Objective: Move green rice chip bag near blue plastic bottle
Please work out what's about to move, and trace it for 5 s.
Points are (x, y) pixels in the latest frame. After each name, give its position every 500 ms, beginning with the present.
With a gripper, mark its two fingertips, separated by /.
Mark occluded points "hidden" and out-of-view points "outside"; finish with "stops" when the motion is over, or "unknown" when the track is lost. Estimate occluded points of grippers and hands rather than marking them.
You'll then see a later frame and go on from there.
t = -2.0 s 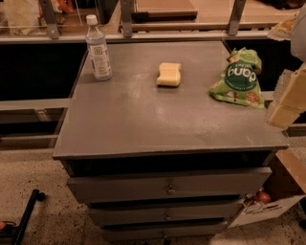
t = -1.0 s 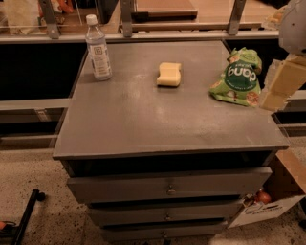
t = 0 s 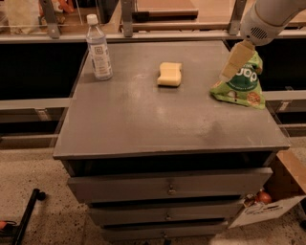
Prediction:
robot gripper: (223, 79)/(250, 29) (217, 78)/(247, 39) (215, 78)/(245, 44) (212, 80)/(244, 48) (210, 82)/(246, 54) (210, 84)/(250, 59) (212, 86)/(255, 62) (214, 86)/(258, 67) (215, 87)/(258, 71) (216, 85)/(252, 73) (218, 84)/(246, 75)

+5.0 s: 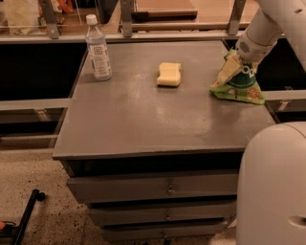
green rice chip bag: (238, 78) (233, 68) (227, 61) (219, 56) (206, 56) (194, 63) (186, 70) (176, 70) (167, 67) (158, 66) (148, 66)
robot gripper: (218, 84)/(246, 75) (224, 66)/(231, 65) (219, 56)/(226, 56) (211, 52)/(218, 52) (199, 52)/(205, 52) (187, 60)/(193, 60) (177, 67)/(184, 67) (167, 67)/(174, 66) (158, 64)/(164, 63) (148, 62)/(155, 61) (138, 62)/(145, 61)

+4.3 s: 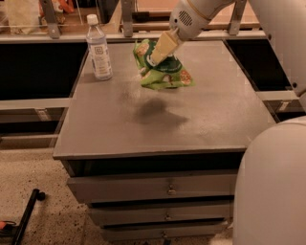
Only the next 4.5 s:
green rice chip bag: (161, 66) (151, 66) (141, 67) (135, 68) (136, 70) (136, 72) (136, 80) (135, 88) stops
robot gripper: (152, 62)/(158, 61) (142, 62)/(149, 61) (132, 62)/(139, 62) (125, 63)/(133, 63) (126, 65)/(133, 65) (126, 68)/(133, 67) (124, 70)/(136, 68) (118, 70)/(145, 66) (115, 67)/(154, 61) (117, 66)/(157, 59)

